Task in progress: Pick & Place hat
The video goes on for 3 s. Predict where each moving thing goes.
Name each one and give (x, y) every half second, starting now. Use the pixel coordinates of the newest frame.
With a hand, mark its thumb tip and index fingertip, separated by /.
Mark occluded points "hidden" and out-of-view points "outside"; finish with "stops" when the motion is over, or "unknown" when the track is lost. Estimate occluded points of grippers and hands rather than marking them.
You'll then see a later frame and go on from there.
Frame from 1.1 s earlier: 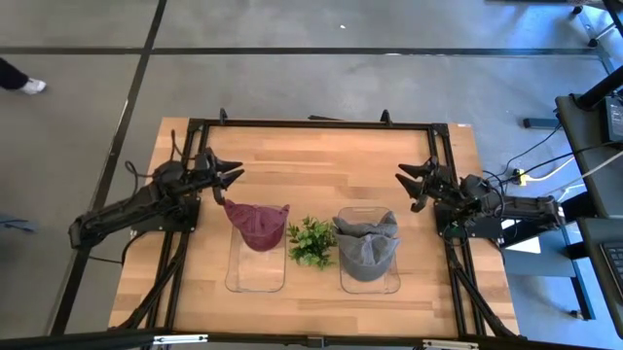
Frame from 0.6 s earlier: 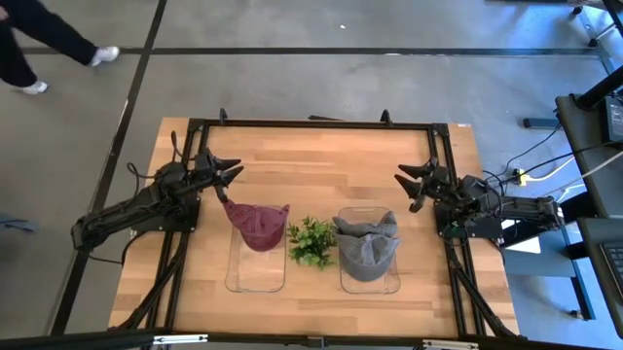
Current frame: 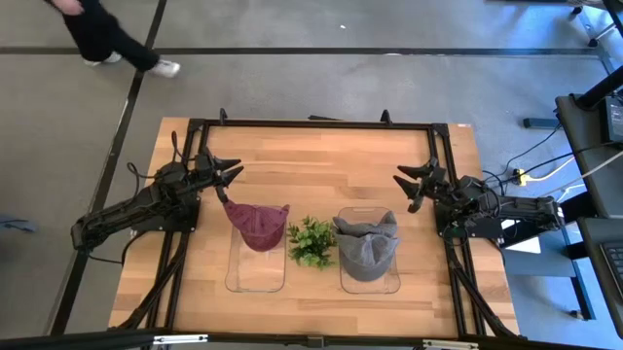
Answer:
passerby's hand: (81, 8)/(79, 14) (147, 13)/(144, 20) (218, 5)/(213, 9) (287, 2)/(283, 5) (355, 2)/(351, 7) (414, 2)/(410, 8) (459, 1)/(454, 6)

